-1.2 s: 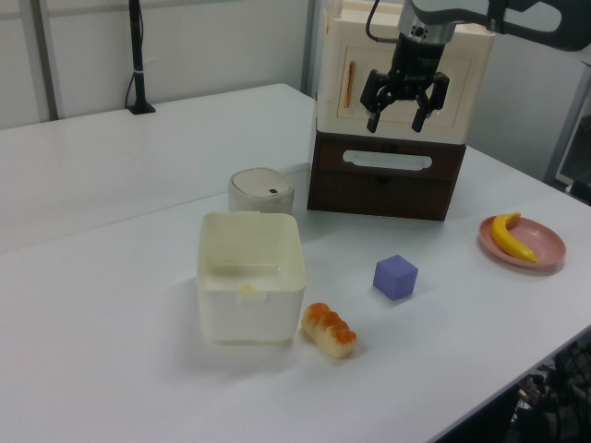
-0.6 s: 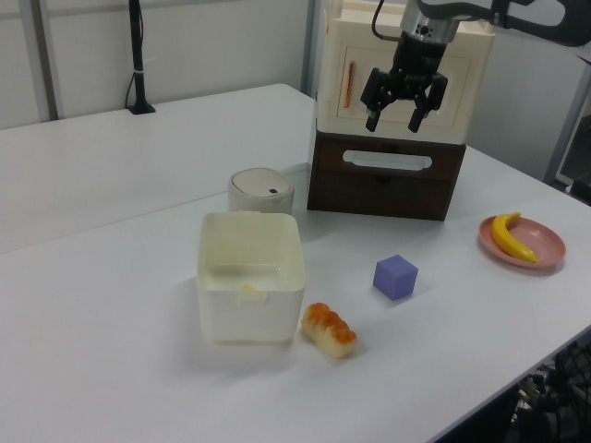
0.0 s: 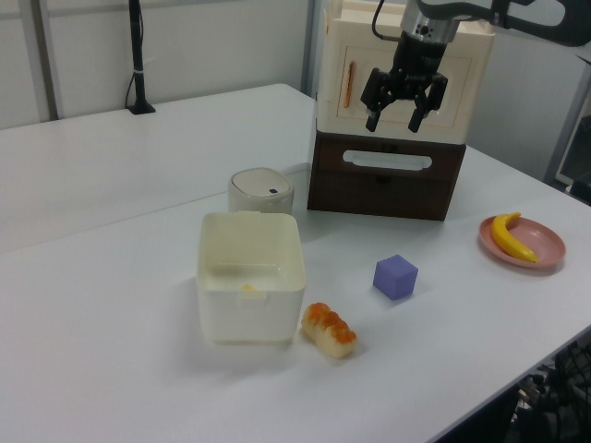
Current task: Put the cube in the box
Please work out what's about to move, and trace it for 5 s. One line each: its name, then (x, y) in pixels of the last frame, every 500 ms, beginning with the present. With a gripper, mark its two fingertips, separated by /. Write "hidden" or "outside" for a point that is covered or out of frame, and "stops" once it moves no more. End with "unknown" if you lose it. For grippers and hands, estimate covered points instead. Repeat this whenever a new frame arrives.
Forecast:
purple cube: (395, 277) (395, 277) (395, 277) (395, 277) (395, 277) (395, 274) (380, 250) (328, 204) (279, 232) (262, 273) (266, 283)
gripper: (411, 131)/(371, 130) (412, 157)/(373, 158) (422, 201)/(386, 207) (428, 235)/(394, 243) (421, 256)/(388, 267) (415, 272)/(391, 282) (398, 246)/(379, 254) (342, 204)/(321, 208) (294, 205)/(269, 213) (289, 210)/(253, 224) (343, 173)/(306, 184)

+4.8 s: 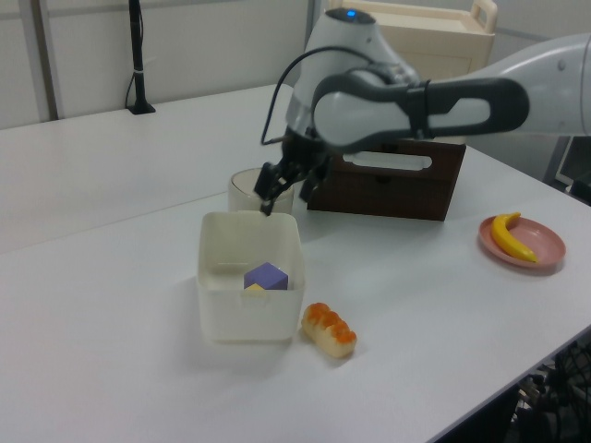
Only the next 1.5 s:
gripper: (299, 201)/(263, 214) (395, 138)/(356, 146) (426, 118)/(385, 123) (431, 120)/(390, 121)

